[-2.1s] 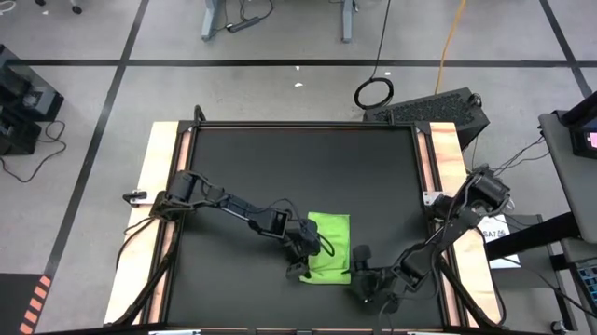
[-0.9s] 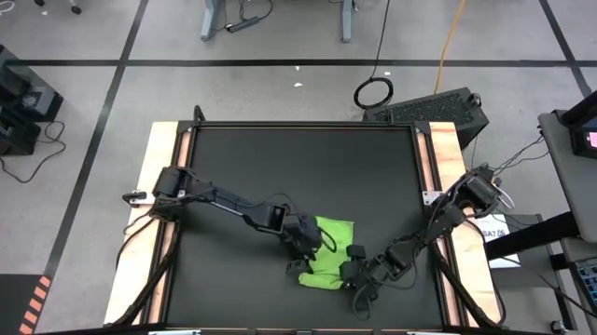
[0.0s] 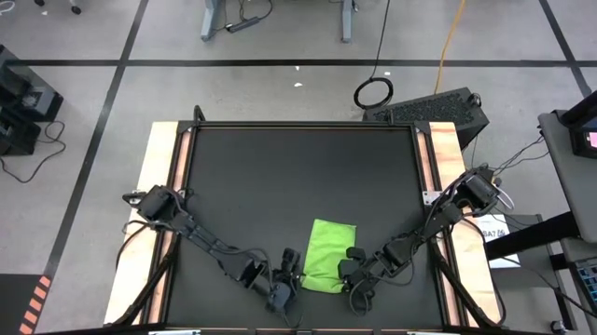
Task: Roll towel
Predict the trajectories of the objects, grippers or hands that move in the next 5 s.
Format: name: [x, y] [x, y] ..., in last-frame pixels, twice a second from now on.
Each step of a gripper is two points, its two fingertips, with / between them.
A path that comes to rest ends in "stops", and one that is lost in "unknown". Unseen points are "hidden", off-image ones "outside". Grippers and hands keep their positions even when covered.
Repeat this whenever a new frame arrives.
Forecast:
left gripper: [305, 274]/[300, 283] [307, 274]/[301, 283] [309, 274]/[301, 284] [309, 276]/[303, 283] [310, 277]/[307, 281] [313, 276]/[309, 279] [313, 273]/[309, 275] [312, 270]/[308, 272] [312, 268]/[308, 270] [314, 266]/[308, 269] [318, 264]/[306, 267]
right gripper: [339, 279]/[340, 284] [339, 279]/[340, 284] [339, 279]/[340, 284] [339, 279]/[340, 284] [338, 280]/[340, 284] [348, 279]/[351, 286] [351, 274]/[354, 286] [348, 269]/[352, 284] [347, 268]/[350, 282] [347, 270]/[350, 281] [349, 274]/[351, 280]

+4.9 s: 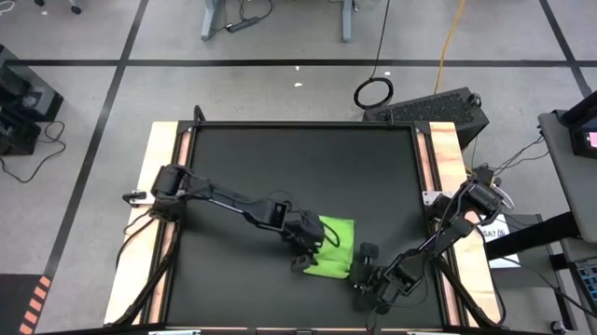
green towel: [331, 248] [336, 254] [336, 255] [337, 256] [337, 256] [335, 256] [334, 256] [332, 255] [331, 253] [331, 253] [339, 261]
left gripper: [318, 263]/[306, 264] [316, 267]/[307, 278] [318, 270]/[310, 280] [318, 267]/[312, 277] [317, 264]/[312, 273] [316, 264]/[311, 269] [314, 264]/[310, 266] stops

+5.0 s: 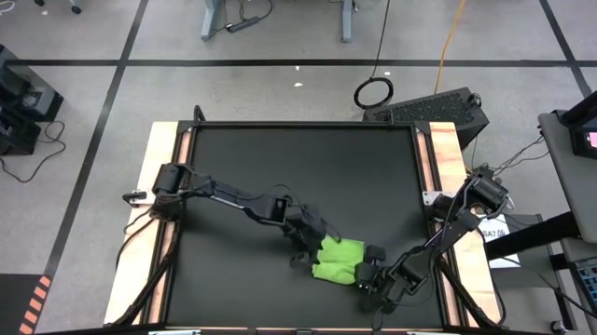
green towel: [339, 261] [339, 267] [339, 270] [341, 271] [337, 273] [329, 271] [329, 266] [326, 265] [324, 264] [326, 268] [328, 271]
left gripper: [320, 262]/[309, 263] [321, 269]/[311, 278] [321, 271]/[312, 283] [321, 269]/[315, 280] [315, 272]/[312, 278] [309, 274]/[305, 275] [310, 266]/[307, 268] [309, 268]/[305, 269] [310, 269]/[302, 269] [312, 267]/[302, 271] [312, 267]/[307, 278]
right gripper: [355, 276]/[355, 284] [355, 284]/[355, 290] [355, 287]/[354, 293] [355, 287]/[354, 294] [355, 286]/[354, 296] [355, 278]/[354, 293] [343, 275]/[350, 288] [340, 270]/[344, 284] [341, 271]/[342, 280] [343, 275]/[343, 282] [343, 278]/[343, 284]

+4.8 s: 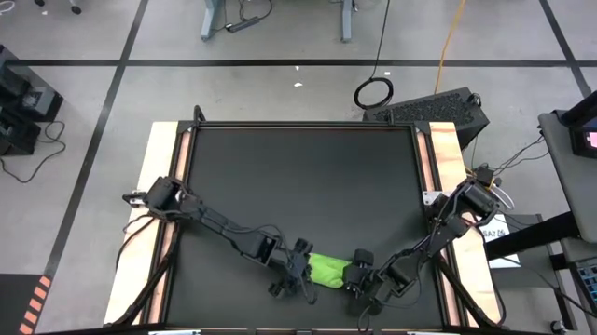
green towel: [327, 271] [328, 270] [328, 270] [327, 271] [326, 263] [324, 257] [322, 256] [320, 255] [319, 253] [314, 251] [311, 248]
left gripper: [312, 268]/[306, 278] [314, 265]/[309, 277] [315, 263]/[312, 276] [311, 266]/[306, 272] [309, 260]/[304, 263] [309, 255]/[304, 258] [309, 256]/[304, 259] [310, 258]/[304, 259] [312, 256]/[302, 258] [310, 250]/[300, 259] [302, 239]/[298, 254]
right gripper: [343, 278]/[343, 284] [343, 278]/[343, 284] [342, 278]/[342, 284] [346, 278]/[346, 284] [349, 269]/[347, 278] [342, 264]/[340, 272] [334, 261]/[334, 268] [331, 256]/[331, 263] [328, 253]/[329, 260] [323, 248]/[324, 255] [321, 242]/[322, 250]

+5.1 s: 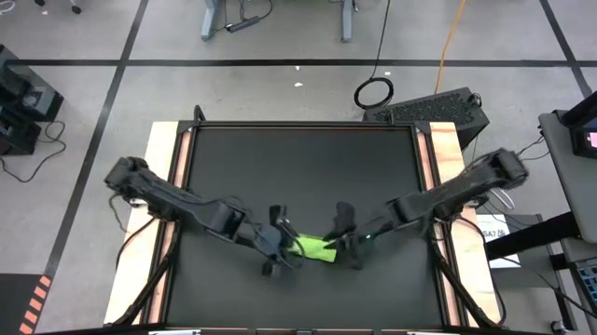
left gripper: [299, 235]/[295, 253] [272, 218]/[272, 232] [245, 201]/[249, 212] [237, 194]/[242, 205] stops
right gripper: [322, 239]/[324, 248] [347, 226]/[349, 234] [372, 212]/[374, 220] [377, 209]/[377, 219] stops

